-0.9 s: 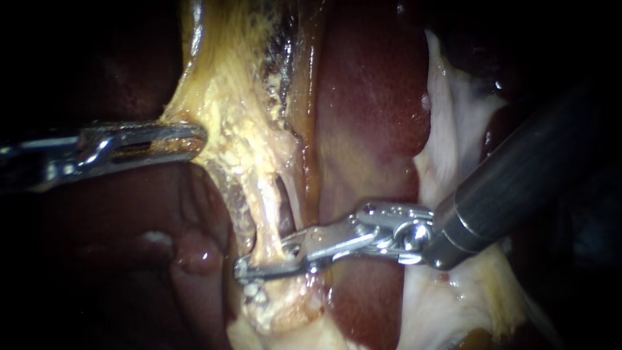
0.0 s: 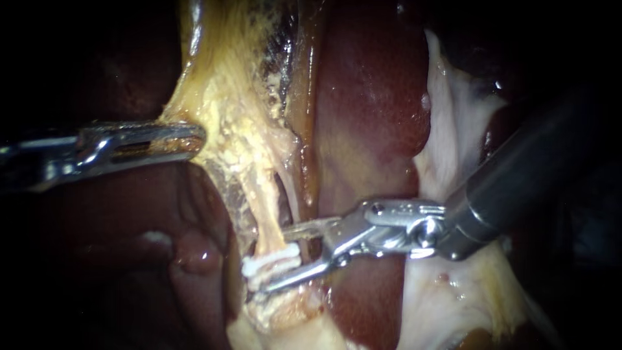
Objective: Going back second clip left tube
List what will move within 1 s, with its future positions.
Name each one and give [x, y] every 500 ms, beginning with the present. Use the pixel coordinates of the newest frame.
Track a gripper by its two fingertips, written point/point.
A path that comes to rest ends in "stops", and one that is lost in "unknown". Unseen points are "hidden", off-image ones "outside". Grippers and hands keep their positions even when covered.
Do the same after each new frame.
right gripper: [256, 235]/[251, 297] [323, 194]/[332, 256] [353, 172]/[365, 240]

